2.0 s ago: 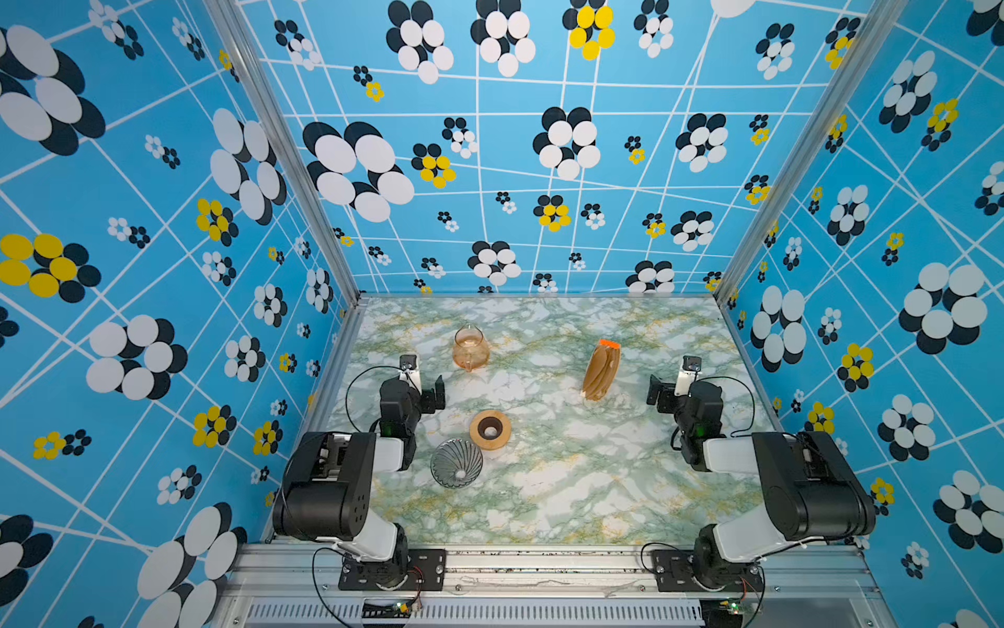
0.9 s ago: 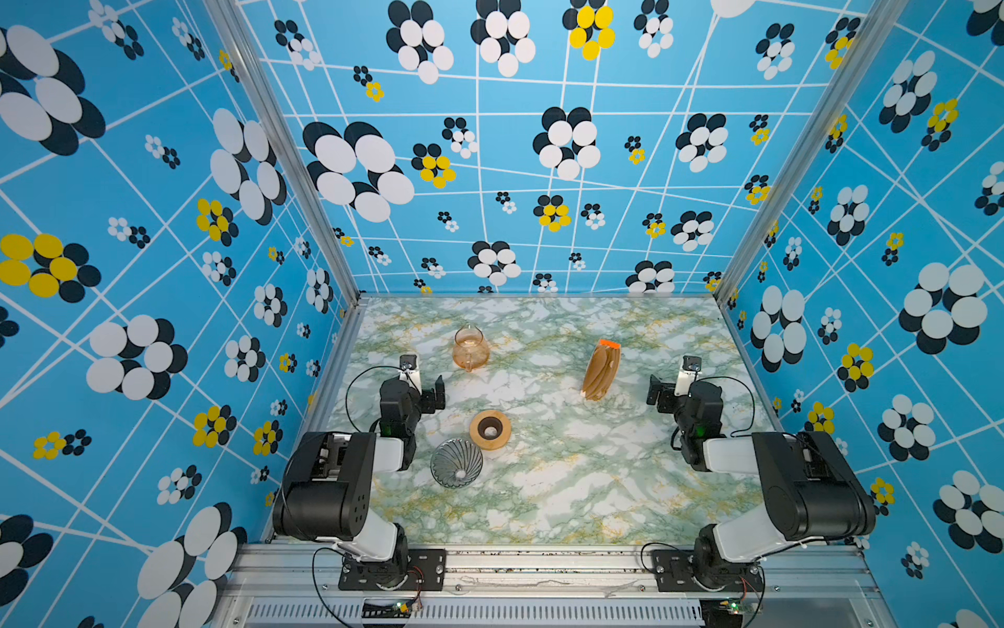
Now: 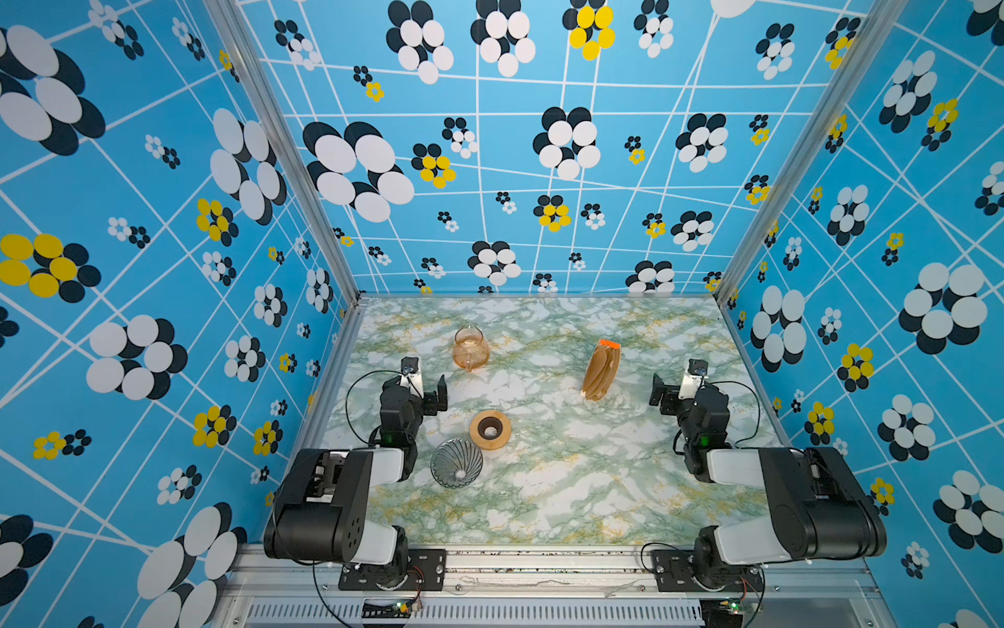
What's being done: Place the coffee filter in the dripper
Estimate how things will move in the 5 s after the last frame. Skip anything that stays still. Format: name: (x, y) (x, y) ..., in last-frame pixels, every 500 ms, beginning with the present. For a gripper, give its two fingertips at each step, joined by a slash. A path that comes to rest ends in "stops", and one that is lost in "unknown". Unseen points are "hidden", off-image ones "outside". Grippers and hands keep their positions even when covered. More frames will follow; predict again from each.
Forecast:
robot's left gripper: (406, 375)/(443, 378) (395, 358)/(438, 355) (407, 378)/(448, 370) (427, 380)/(466, 371) (443, 361)/(478, 353) (457, 357)/(483, 353) (459, 361)/(480, 358) (460, 364)/(478, 361) stops
robot's right gripper: (656, 375)/(695, 378) (656, 360)/(696, 366) (664, 384)/(701, 394) (657, 425)/(689, 424) (675, 464)/(705, 444) (671, 467)/(702, 449) stops

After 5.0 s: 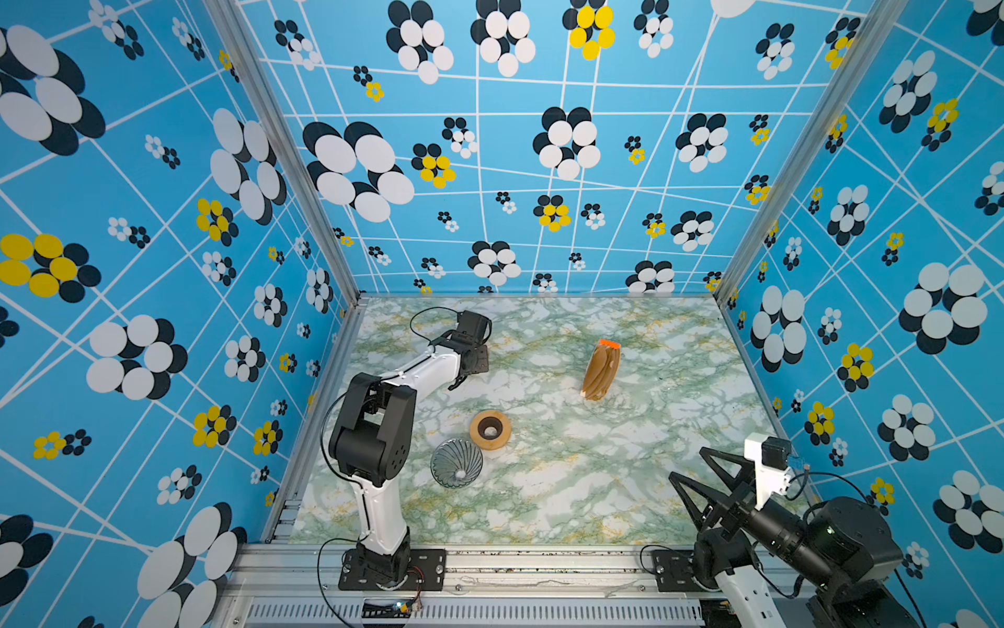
amber glass carafe: (472, 347) (494, 355) (517, 378) (534, 402) (543, 424) (544, 430) stops
robot's left gripper: (467, 361)/(473, 361) (491, 369)/(497, 370) (510, 389)/(516, 390) (525, 413)/(531, 414) (533, 434)/(539, 435) (535, 445)/(542, 446) (537, 447)/(543, 449) (539, 448)/(546, 449) (537, 444)/(554, 447) (526, 419)/(547, 422) (488, 402)/(507, 401)
robot's right gripper: (671, 474)/(701, 451) (672, 473)/(702, 450) (672, 472)/(702, 450) (672, 472)/(703, 450) (672, 472)/(703, 450) (672, 472)/(703, 450) (672, 472)/(702, 450) (672, 472)/(702, 450) (672, 473)/(701, 450) (661, 462)/(687, 440) (656, 454)/(683, 433)

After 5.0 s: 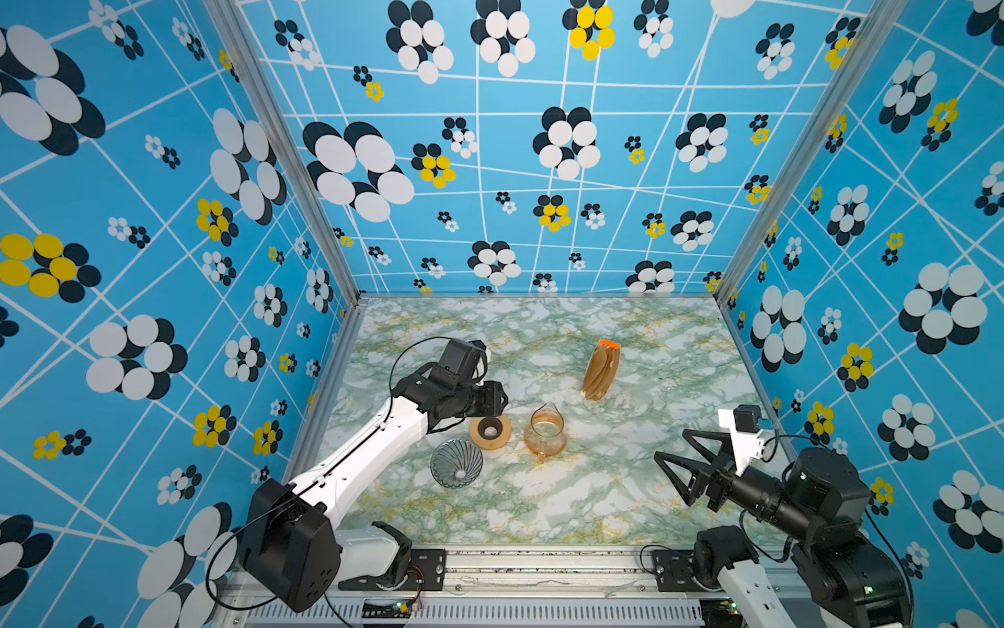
robot's left gripper: (488, 402)/(507, 401) (473, 402)/(490, 400) (466, 412)/(484, 409) (466, 426)/(485, 422) (470, 426)/(486, 420) (473, 430)/(487, 424) (479, 426)/(489, 422) (486, 408)/(492, 406) (491, 404)/(496, 404) stops

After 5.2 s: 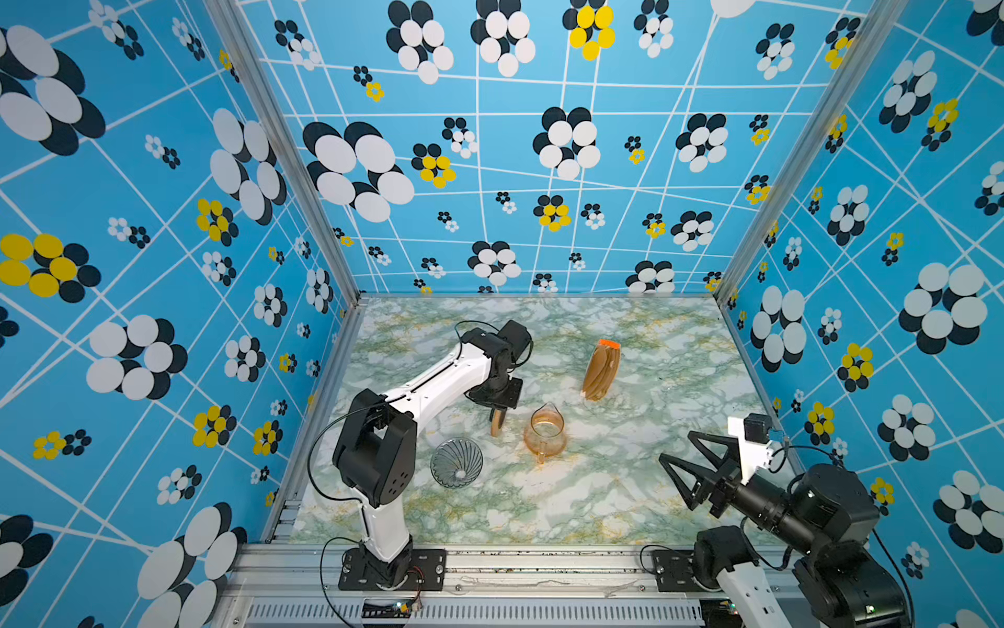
wooden dripper ring: (497, 416) (499, 417) (504, 415) (508, 413) (519, 405) (535, 404) (549, 402) (551, 414) stops
robot's left gripper: (497, 406)/(504, 407) (496, 409)/(506, 412) (499, 412)/(505, 413) (505, 408)/(510, 409) (509, 398)/(514, 397) (527, 404)/(530, 402) (537, 401)/(540, 399) (539, 413)/(542, 411) stops
robot's right gripper: (661, 456)/(688, 435) (661, 456)/(688, 435) (660, 456)/(688, 435) (667, 429)/(702, 425) (646, 440)/(671, 428) stops

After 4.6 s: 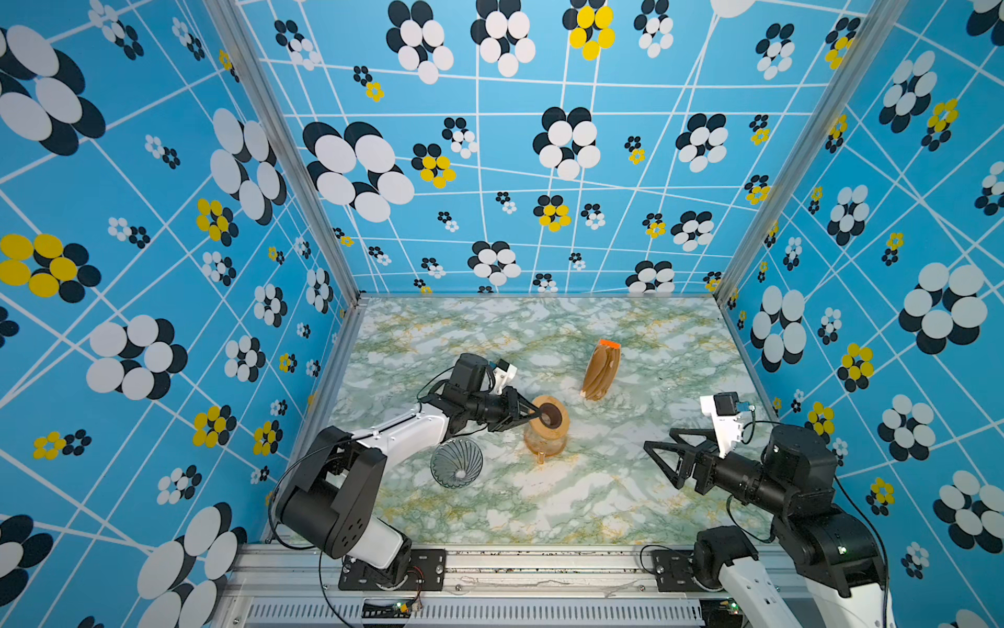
robot's left gripper: (537, 415)/(541, 413) (532, 415)/(537, 412) (523, 416)/(530, 411) (518, 413)/(533, 408) (521, 420)/(540, 416) (525, 418)/(542, 415) (526, 418)/(541, 415) (527, 418)/(539, 416) (526, 417)/(542, 414) (504, 397)/(522, 394) (441, 453)/(462, 447)

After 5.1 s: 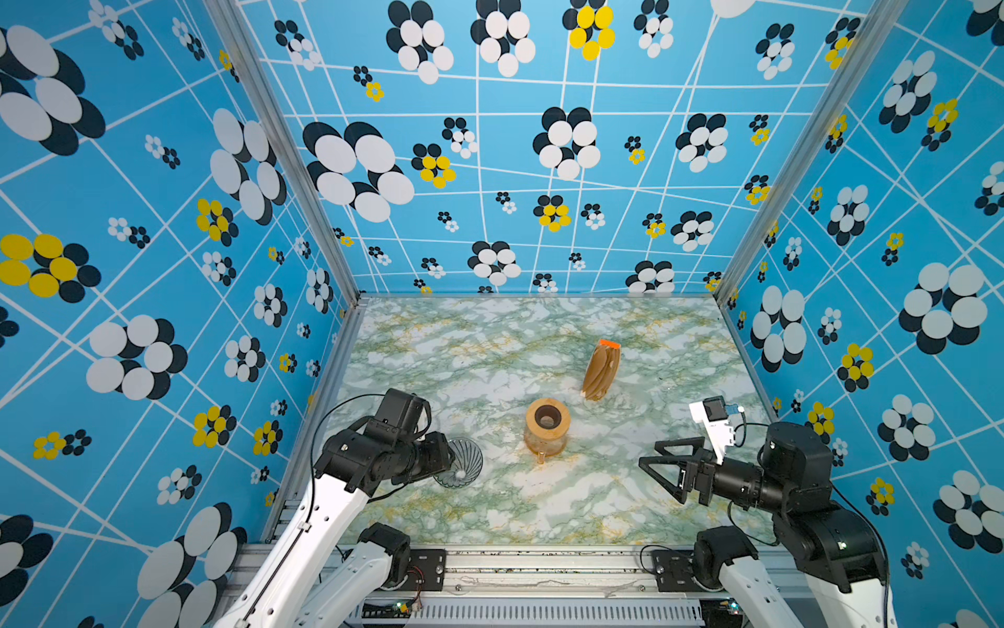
ribbed gray glass dripper: (457, 463) (457, 463) (457, 463) (457, 463) (460, 460) (462, 459) (466, 450) (471, 439) (493, 420) (522, 399) (544, 397)
robot's left gripper: (433, 464)/(454, 457) (428, 490)/(447, 480) (435, 490)/(449, 477) (441, 477)/(450, 468) (445, 475)/(452, 468) (448, 473)/(452, 469) (449, 473)/(452, 469) (454, 455)/(458, 452) (468, 420)/(472, 418) (504, 406)/(508, 405) (528, 400)/(532, 399)
robot's right gripper: (640, 461)/(655, 447) (643, 466)/(658, 449) (643, 466)/(658, 450) (643, 466)/(658, 450) (643, 466)/(658, 450) (643, 466)/(658, 450) (643, 465)/(658, 450) (650, 450)/(673, 434) stops

